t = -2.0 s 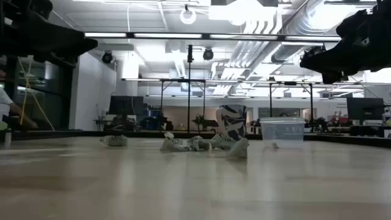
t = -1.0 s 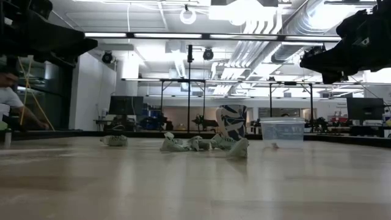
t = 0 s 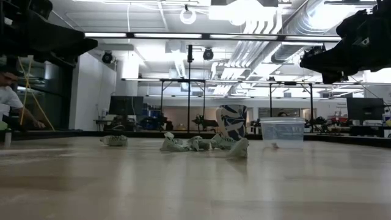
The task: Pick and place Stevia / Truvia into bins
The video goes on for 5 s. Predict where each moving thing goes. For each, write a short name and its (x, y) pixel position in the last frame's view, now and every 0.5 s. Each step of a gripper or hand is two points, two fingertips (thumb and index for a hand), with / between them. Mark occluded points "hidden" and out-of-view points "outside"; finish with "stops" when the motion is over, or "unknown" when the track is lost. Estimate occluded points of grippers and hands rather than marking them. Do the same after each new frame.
person's hand: (40, 126)/(45, 127) (40, 127)/(45, 128) (40, 127)/(44, 128) (40, 127)/(44, 128) (40, 127)/(45, 128) (42, 127)/(46, 128) (17, 114)/(20, 116) outside outside outside outside
robot's right gripper: (302, 63)/(301, 64) (302, 63)/(301, 64) (302, 63)/(301, 64) (302, 63)/(301, 64) (302, 61)/(301, 62) (302, 49)/(299, 52) (287, 56)/(281, 64) (274, 72)/(265, 79) (262, 104)/(251, 104) (234, 142)/(230, 136) (237, 150)/(235, 145)

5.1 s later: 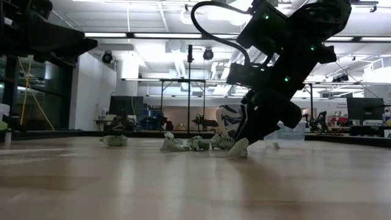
crumpled green sweetener packet: (224, 142) (225, 142) (231, 141) (252, 114) (281, 110) (282, 140) stops
robot's right gripper: (238, 150)/(236, 145) (240, 152)/(239, 148) (244, 146)/(243, 144) (263, 104)/(263, 104) (292, 108)/(292, 108) (285, 107)/(284, 105) (251, 100)/(243, 99) (231, 132)/(226, 128) (232, 141)/(227, 137) (232, 141)/(227, 138) (233, 146)/(230, 144)

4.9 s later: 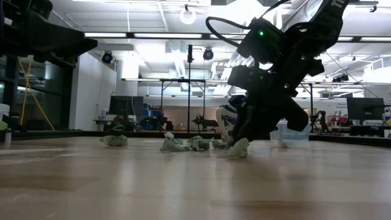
crumpled green sweetener packet: (222, 143) (225, 136) (246, 136) (267, 137) (287, 137) stops
crumpled green sweetener packet: (238, 149) (238, 149) (238, 149) (238, 149) (238, 149) (238, 149) (238, 149) (237, 149) (235, 148) (233, 148) (233, 132)
robot's right gripper: (233, 146)/(230, 144) (233, 136)/(232, 136) (275, 99)/(275, 99) (286, 107)/(286, 107) (272, 92)/(268, 94) (286, 102)/(267, 101) (258, 119)/(243, 114) (268, 130)/(232, 119) (252, 149)/(229, 138) (249, 155)/(233, 148) (234, 138)/(233, 137)

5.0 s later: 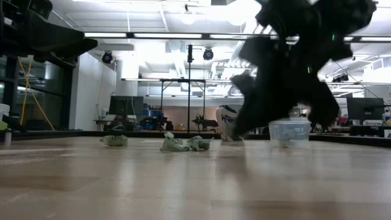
crumpled green sweetener packet: (233, 129) (256, 124) (283, 133) (291, 136) stops
crumpled green sweetener packet: (199, 144) (199, 144) (199, 144) (199, 144) (199, 144) (199, 144) (199, 144) (199, 144) (203, 142) (211, 139) (249, 112)
robot's right gripper: (234, 132)/(233, 132) (277, 101)/(277, 101) (282, 109)/(281, 109) (245, 88)/(238, 93) (219, 131)/(216, 128) (211, 133)/(210, 131) (212, 147)/(212, 145) (207, 148)/(207, 145) (207, 147)/(207, 146) (216, 144)/(216, 144) (255, 116)/(255, 116)

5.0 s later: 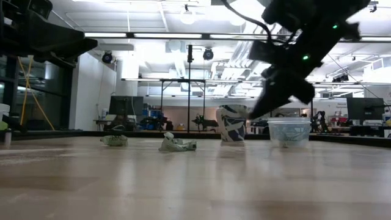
crumpled green sweetener packet: (246, 114) (278, 116) (286, 140) stops
robot's left gripper: (96, 43)/(83, 36) (96, 43)/(83, 36) (96, 43)/(83, 36) (96, 43)/(83, 36) (96, 43)/(83, 36) (96, 43)/(83, 36) (96, 43)/(82, 36) (98, 46)/(86, 36) (106, 60)/(99, 48) (125, 83)/(123, 77) (135, 106)/(137, 107)
robot's right gripper: (250, 116)/(250, 116) (288, 106)/(288, 106) (268, 100)/(268, 98) (242, 24)/(235, 32) (302, 26)/(297, 31) (315, 36)/(310, 40) (312, 43)/(307, 46) (304, 50)/(302, 53) (303, 50)/(302, 53) (303, 48)/(302, 51) (304, 55)/(302, 57)

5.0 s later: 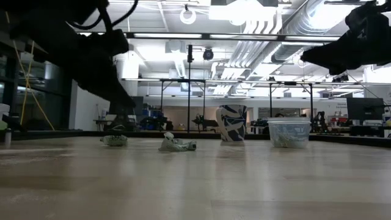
crumpled Truvia packet: (114, 141) (114, 141) (114, 141) (116, 136) (104, 106) (24, 63) (2, 62) hidden hidden hidden hidden
robot's left gripper: (135, 106)/(137, 107) (125, 125)/(129, 125) (115, 141)/(117, 146) (116, 143)/(115, 144) (114, 106)/(114, 106) outside outside (146, 88)/(145, 90) (166, 123)/(162, 126) (183, 132)/(175, 137) (179, 145)/(173, 148)

